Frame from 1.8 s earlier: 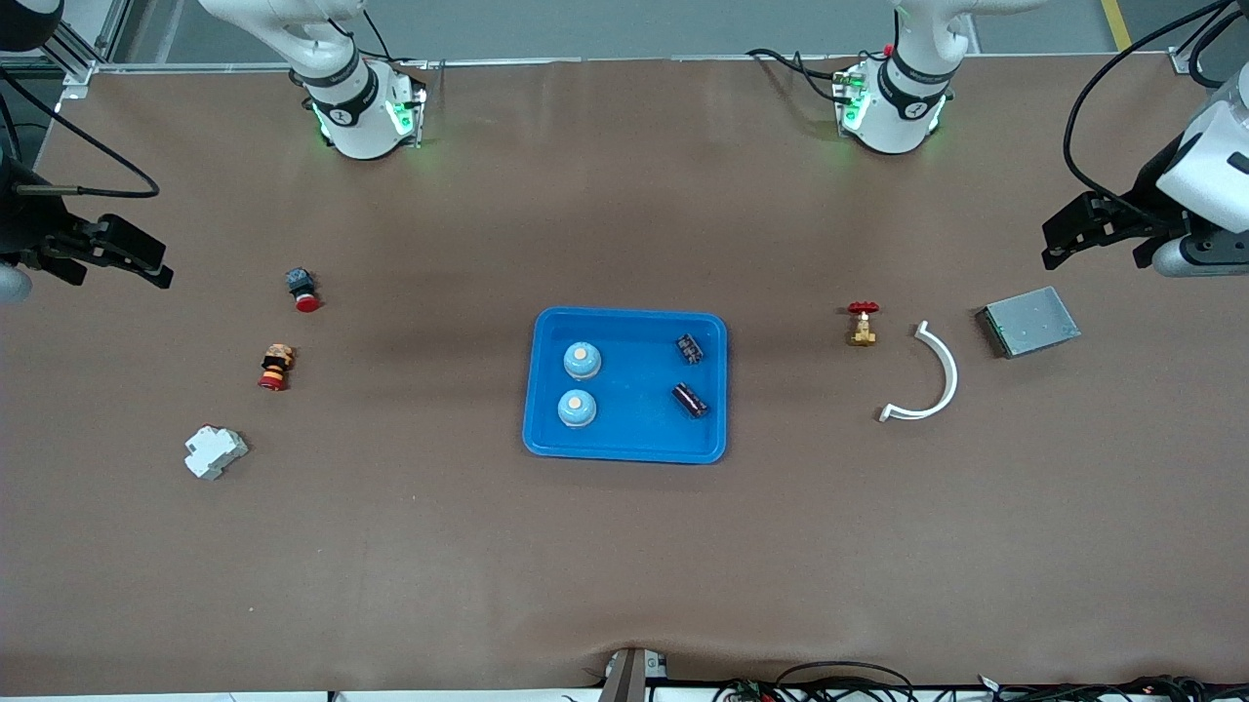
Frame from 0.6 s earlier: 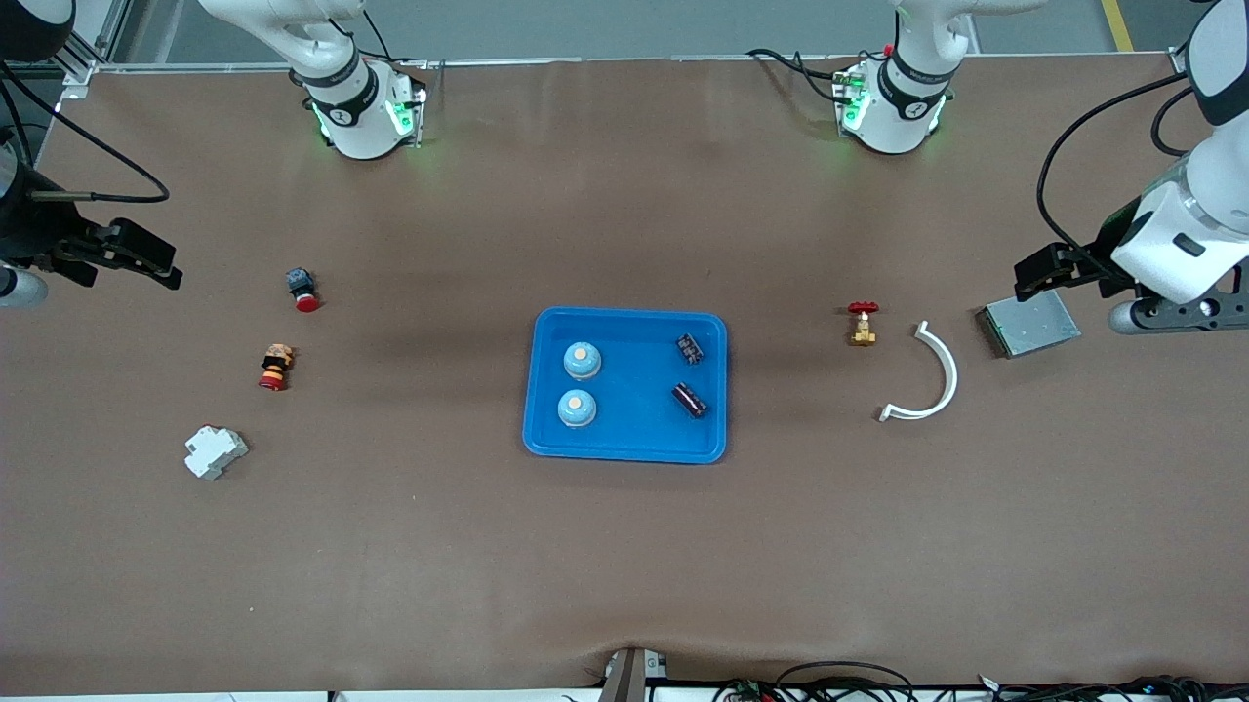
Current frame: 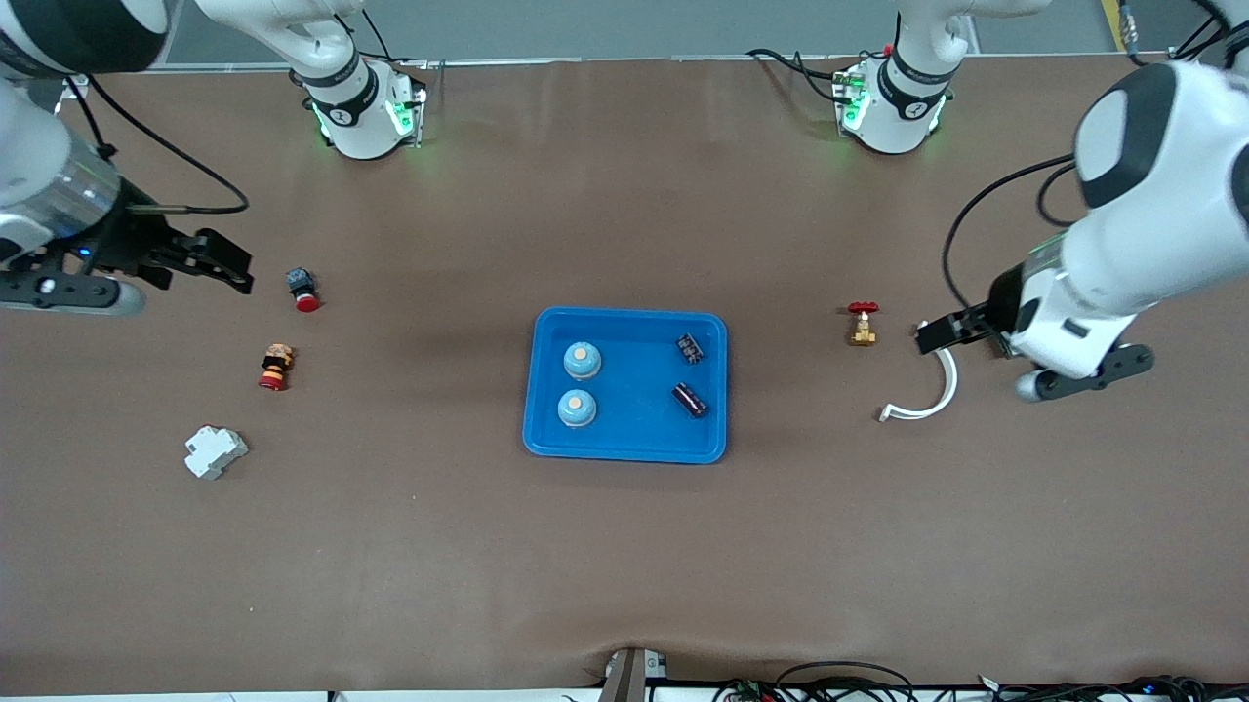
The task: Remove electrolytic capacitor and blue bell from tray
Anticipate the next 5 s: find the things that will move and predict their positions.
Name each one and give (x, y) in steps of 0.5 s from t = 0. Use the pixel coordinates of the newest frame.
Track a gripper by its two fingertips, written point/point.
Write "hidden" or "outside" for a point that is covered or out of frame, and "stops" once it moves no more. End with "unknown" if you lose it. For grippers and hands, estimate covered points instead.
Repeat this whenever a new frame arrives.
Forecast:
robot's left gripper: (923, 347)/(986, 329) (863, 389)/(917, 357) (800, 400)/(850, 365) (726, 401)/(768, 362) (705, 409)/(742, 369) (675, 407)/(712, 369) (664, 406)/(700, 370) (671, 409)/(706, 373) (668, 415)/(703, 379) stops
robot's right gripper: (174, 283)/(248, 286) (301, 298)/(367, 306) (399, 313)/(459, 324) (485, 318)/(539, 331) (523, 336)/(574, 350) (537, 350)/(586, 363) (549, 355)/(596, 368) (555, 351)/(602, 364) (561, 352)/(607, 364) (572, 360)/(605, 369) (562, 367)/(596, 376)

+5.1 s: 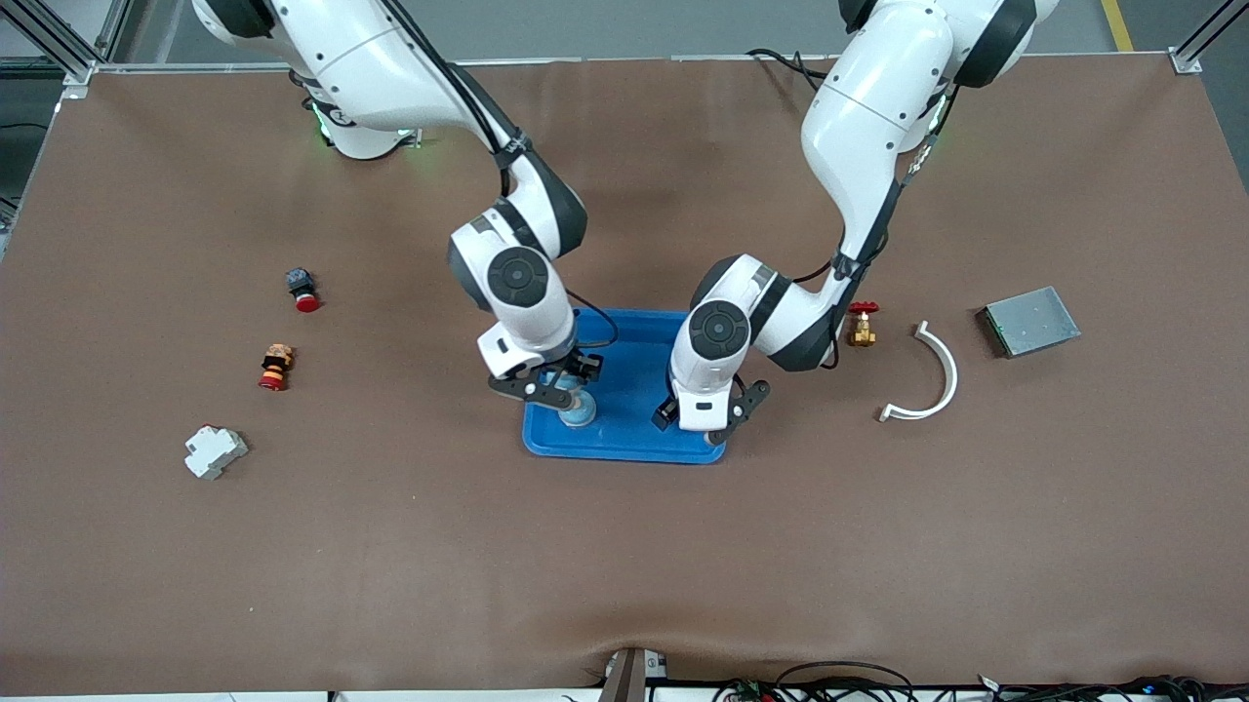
blue bell: (568, 378) (496, 370) (445, 367) (397, 365) (349, 363) (357, 360) (364, 357) (366, 358) (367, 359) hidden (367, 359)
robot's left gripper: (668, 419)/(702, 383) (676, 411)/(692, 394) (676, 413)/(688, 400) (702, 413)/(715, 401) (770, 411)/(786, 399) (896, 405)/(915, 400) (980, 402)/(1001, 404) (987, 419)/(1008, 423) (985, 423)/(1005, 426) (980, 415)/(1000, 419) (974, 412)/(993, 416)
robot's right gripper: (547, 370)/(582, 379) (477, 365)/(514, 369) (413, 354)/(450, 353) (348, 365)/(384, 361) (331, 361)/(366, 357) (343, 356)/(376, 354) (352, 355)/(384, 353) (343, 362)/(388, 357) (350, 365)/(396, 357) (384, 363)/(435, 363) (461, 365)/(514, 373)

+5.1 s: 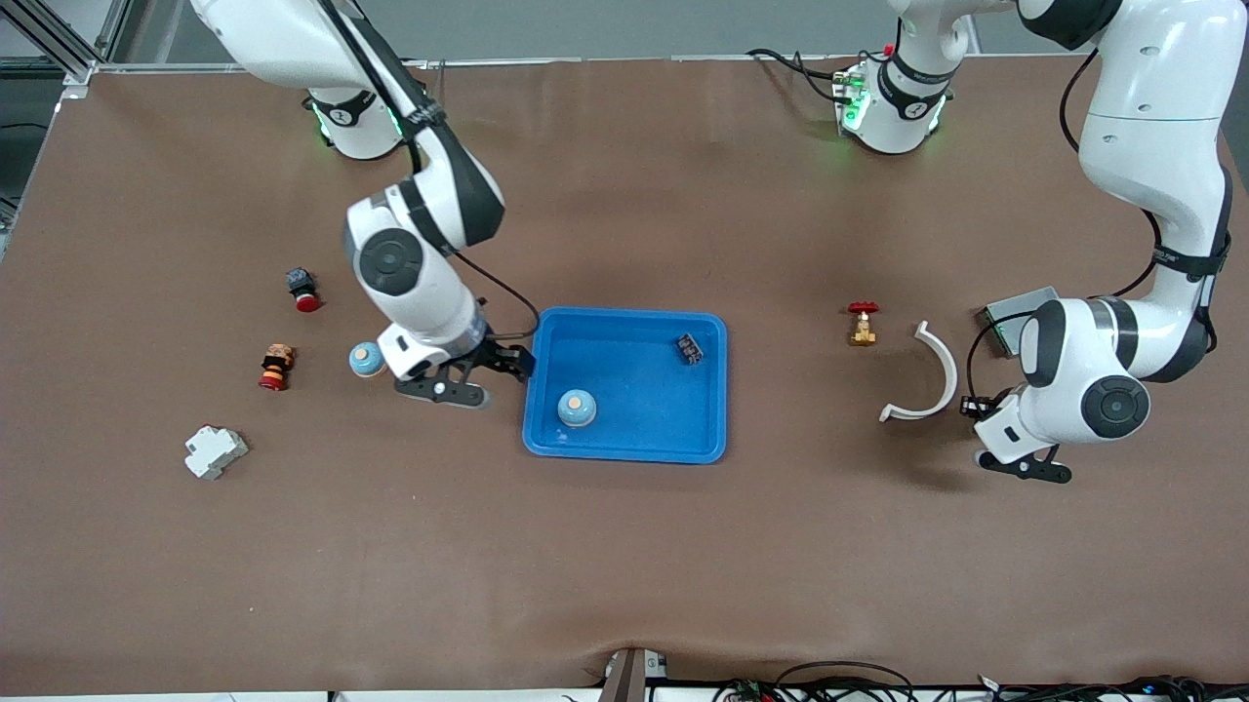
blue bell: (576, 408) (576, 408) (576, 408) (576, 408) (576, 408) (576, 408) (576, 408) (571, 409) (499, 423) (425, 433) (373, 434)
robot's left gripper: (974, 412)/(993, 416) (973, 412)/(992, 415) (963, 414)/(1014, 422) (991, 406)/(1052, 408) (976, 410)/(1038, 395) (899, 409)/(951, 375) (793, 407)/(839, 366) (713, 405)/(757, 365) (701, 401)/(744, 364) (670, 380)/(712, 345) (660, 362)/(701, 330)
robot's right gripper: (469, 367)/(522, 376) (527, 382)/(578, 395) (532, 391)/(581, 407) (547, 400)/(594, 416) (553, 402)/(601, 419) (560, 401)/(604, 415) (564, 407)/(597, 417) (555, 400)/(590, 411) (476, 425)/(513, 430) (402, 428)/(439, 427) (349, 436)/(385, 431)

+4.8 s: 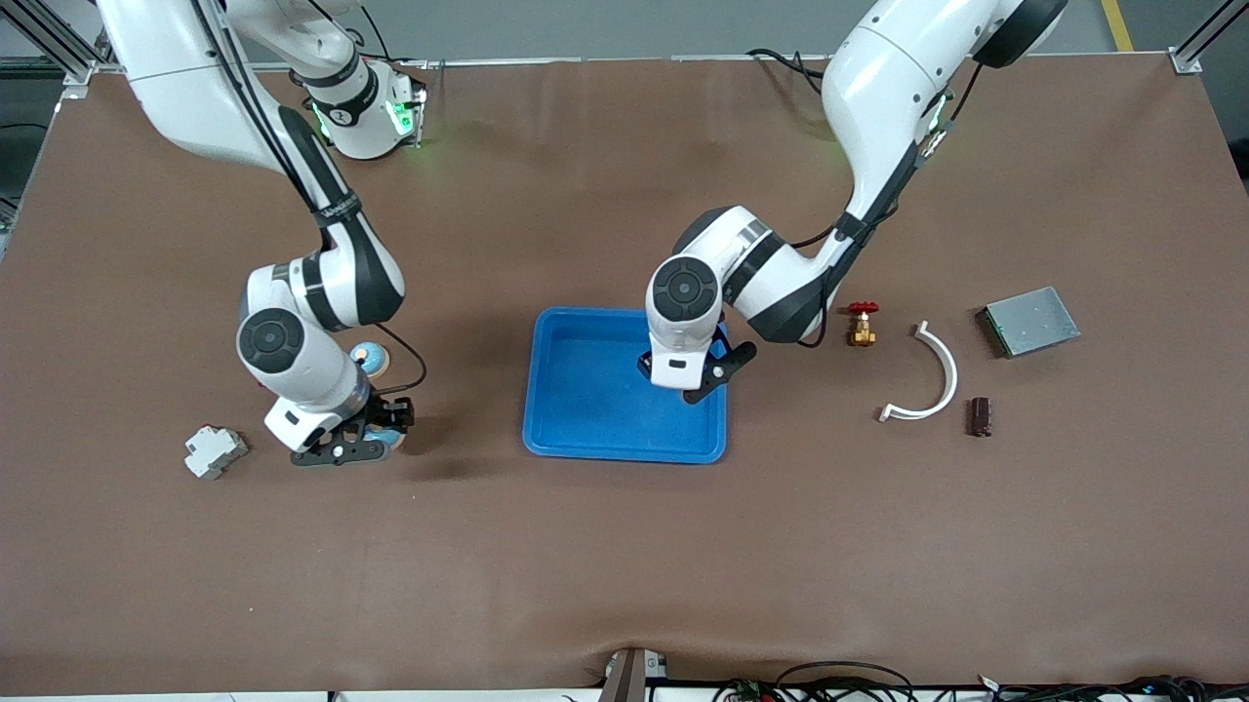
blue bell: (384, 433) (347, 435) stops
robot's left gripper: (659, 366)/(700, 333) (664, 362)/(704, 330) (665, 364)/(704, 333) (665, 363)/(704, 332) (665, 364)/(703, 333) (664, 365)/(703, 334) (667, 364)/(697, 341) (675, 362)/(689, 351) (690, 371)/(704, 360) (770, 365)/(789, 357) (865, 344)/(886, 343)
robot's right gripper: (363, 432)/(400, 429) (324, 438)/(360, 432) (319, 436)/(355, 429) (326, 436)/(361, 429) (327, 437)/(362, 430) (327, 437)/(362, 430) (322, 436)/(371, 427) (321, 438)/(371, 429) (330, 439)/(365, 432) (324, 440)/(368, 430) (310, 442)/(362, 431)

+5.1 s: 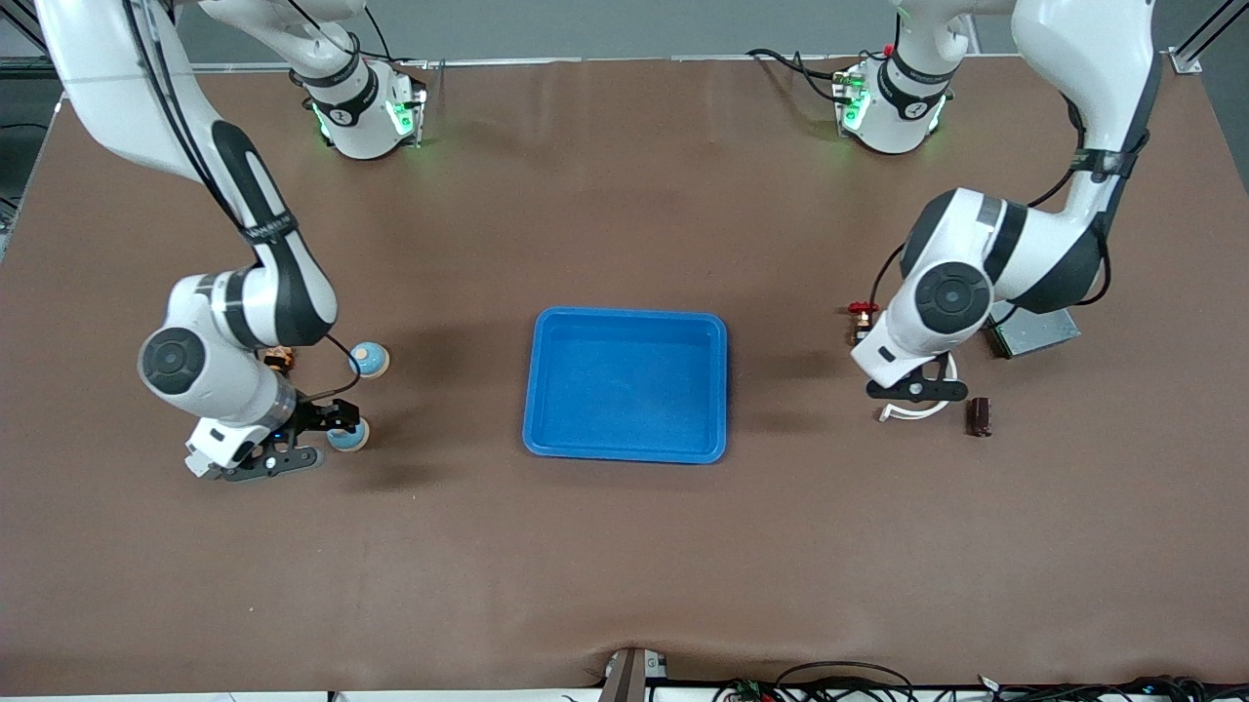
robot's left gripper: (881, 345)/(903, 345) (896, 362)/(917, 365) (888, 376)/(907, 379) (883, 375)/(901, 378) (883, 377)/(902, 380) (885, 377)/(906, 381) (874, 376)/(925, 384) (901, 374)/(958, 378) (972, 353)/(1037, 355) (1055, 332)/(1132, 326) (1124, 314)/(1210, 303)
robot's right gripper: (297, 440)/(351, 429) (225, 422)/(290, 409) (157, 390)/(231, 379) (85, 369)/(164, 362) (34, 326)/(117, 324) (43, 310)/(122, 310) (37, 303)/(117, 303) (36, 302)/(116, 302) (15, 291)/(96, 294) outside/(78, 289) outside/(79, 289)

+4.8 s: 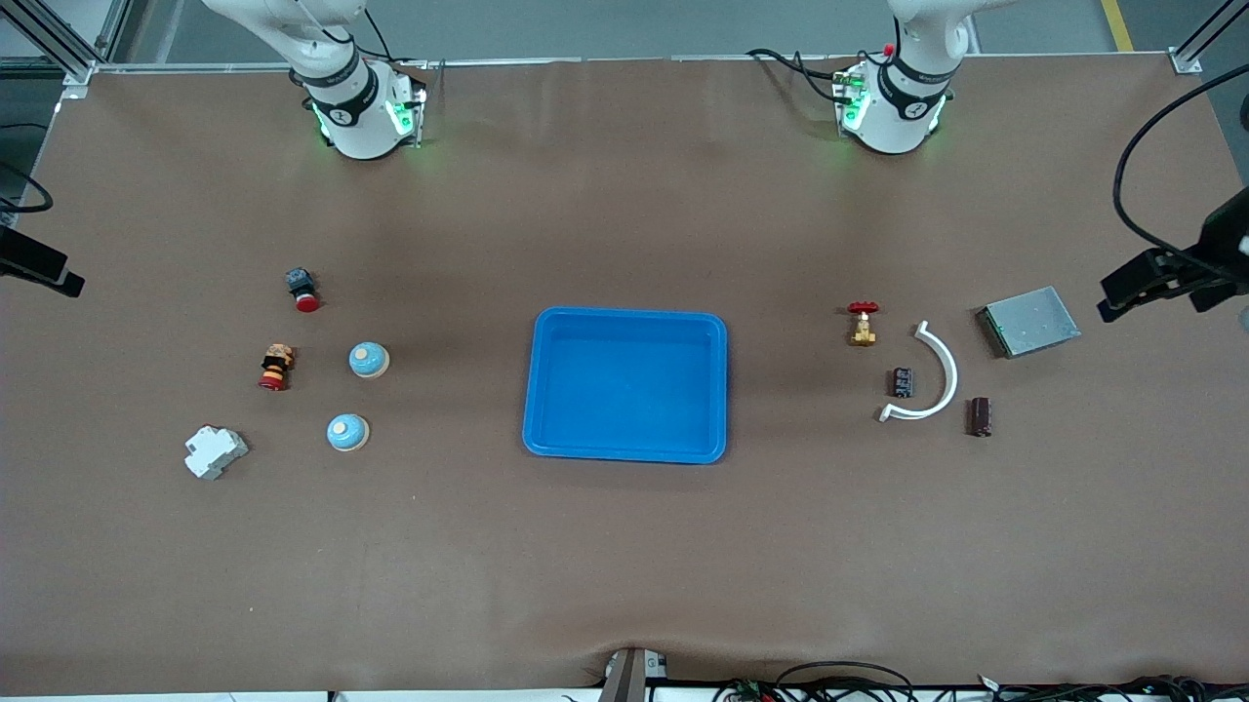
robot's left gripper: (1103, 316)/(1187, 306) (1123, 318)/(1209, 306) (1096, 317)/(1180, 309) (1064, 300)/(1146, 295) (1061, 282)/(1142, 278) (1077, 268)/(1163, 264) (1076, 276)/(1161, 271) (1067, 280)/(1151, 276) stops

